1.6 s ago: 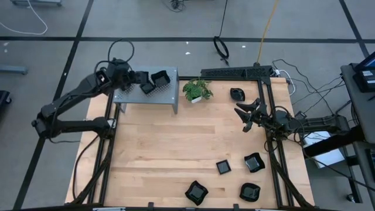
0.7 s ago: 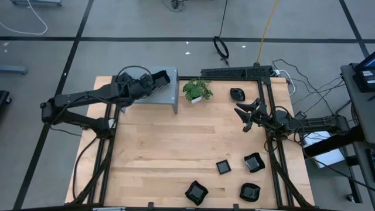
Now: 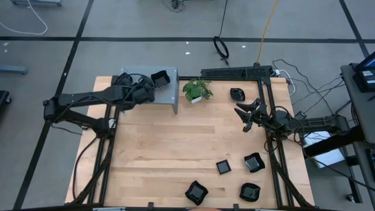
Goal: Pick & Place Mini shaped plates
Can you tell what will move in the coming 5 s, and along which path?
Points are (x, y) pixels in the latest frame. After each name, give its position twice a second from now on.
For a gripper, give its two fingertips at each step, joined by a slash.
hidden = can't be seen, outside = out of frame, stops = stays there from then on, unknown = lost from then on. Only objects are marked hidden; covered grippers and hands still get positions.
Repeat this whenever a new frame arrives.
robot's left gripper: (140, 86)/(140, 86) (139, 86)/(142, 83) (146, 72)/(150, 72) (168, 68)/(171, 72) (173, 74)/(174, 78) (171, 76)/(171, 80) (172, 77)/(171, 81) (170, 72)/(171, 76) stops
robot's right gripper: (234, 109)/(236, 106) (235, 109)/(236, 106) (234, 109)/(236, 106) (234, 109)/(236, 106) (234, 109)/(236, 106) (237, 107)/(238, 104) (236, 103)/(238, 100) (230, 98)/(237, 94) (227, 95)/(234, 93) (229, 97)/(234, 93) (231, 96)/(231, 96)

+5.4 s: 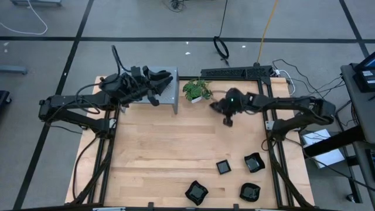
black rounded mini plate: (217, 107) (208, 116) (198, 125) (193, 131) (193, 131) (193, 131) (193, 131) (193, 131) (194, 128) (196, 113) (197, 98)
robot's left gripper: (171, 73)/(172, 77) (178, 98)/(179, 102) (179, 114)/(179, 119) (180, 117)/(181, 121) (191, 127)/(192, 132) (194, 137)/(195, 143) (190, 133)/(190, 141) (190, 133)/(190, 140) (188, 133)/(187, 138) (191, 134)/(191, 135) (196, 111)/(196, 111)
robot's right gripper: (217, 110)/(217, 110) (196, 133)/(196, 133) (194, 137)/(194, 135) (207, 128)/(206, 120) (234, 114)/(235, 106) (237, 117)/(238, 111) (229, 123)/(230, 117) stops

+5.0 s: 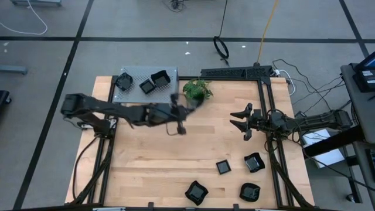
black rounded mini plate: (197, 98) (148, 74) hidden hidden hidden hidden hidden hidden hidden hidden hidden
robot's left gripper: (196, 111)/(196, 111) (150, 82)/(150, 82) (130, 85)/(131, 85) (126, 86)/(127, 87) (125, 85)/(126, 86) (126, 79)/(131, 85) (130, 77)/(135, 84) (128, 77)/(133, 84) (130, 73)/(134, 80) (130, 76)/(135, 83) (128, 75)/(132, 81)

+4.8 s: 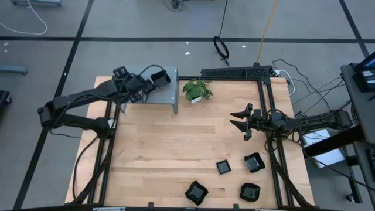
robot's left gripper: (130, 75)/(134, 82) (131, 75)/(135, 82) (150, 85)/(155, 93) (168, 95)/(172, 103) (171, 88)/(175, 97) (171, 92)/(172, 100) (171, 98)/(172, 106) stops
robot's right gripper: (230, 121)/(231, 115) (230, 121)/(231, 115) (230, 121)/(231, 115) (230, 121)/(231, 115) (230, 121)/(231, 115) (233, 118)/(233, 113) (239, 113)/(236, 111) (239, 113)/(236, 111) (229, 127)/(228, 122) (227, 155)/(224, 149) (222, 163)/(218, 157)

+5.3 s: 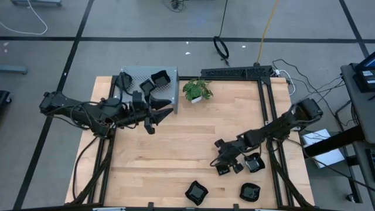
black square mini plate: (223, 168) (219, 168) (186, 148) (172, 137) (171, 132) (171, 129) stops
black wavy-edged mini plate: (254, 162) (254, 162) (254, 162) (254, 162) (254, 162) (254, 162) (254, 162) (254, 162) (253, 160) (251, 160) (238, 161)
robot's right gripper: (220, 164)/(217, 159) (214, 162)/(214, 162) (185, 141)/(185, 141) (170, 125)/(170, 125) (171, 124)/(172, 121) (198, 131)/(197, 127) (239, 150)/(236, 144) (241, 154)/(240, 149) (246, 157)/(244, 151) (244, 154)/(244, 153) (237, 156)/(237, 156)

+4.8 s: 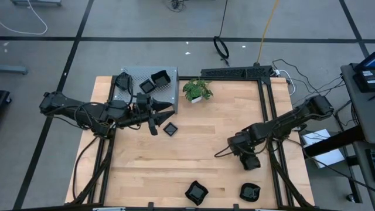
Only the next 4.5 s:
black wavy-edged mini plate: (251, 162) (219, 160) (190, 143) (183, 138) stops
robot's left gripper: (173, 104)/(175, 112) (173, 104)/(175, 112) (173, 103)/(175, 110) (173, 104)/(175, 111) (173, 119)/(174, 127) (170, 128)/(170, 138) (172, 131)/(170, 139) (170, 127)/(168, 134) (169, 132)/(168, 134) (169, 135)/(169, 135)
robot's right gripper: (242, 155)/(242, 155) (217, 150)/(217, 150) (188, 132)/(188, 132) (184, 128)/(184, 127) (191, 125)/(191, 120) (218, 109)/(219, 103) (232, 110)/(233, 106) (231, 111)/(232, 108) (232, 114)/(232, 111) (232, 114)/(232, 111)

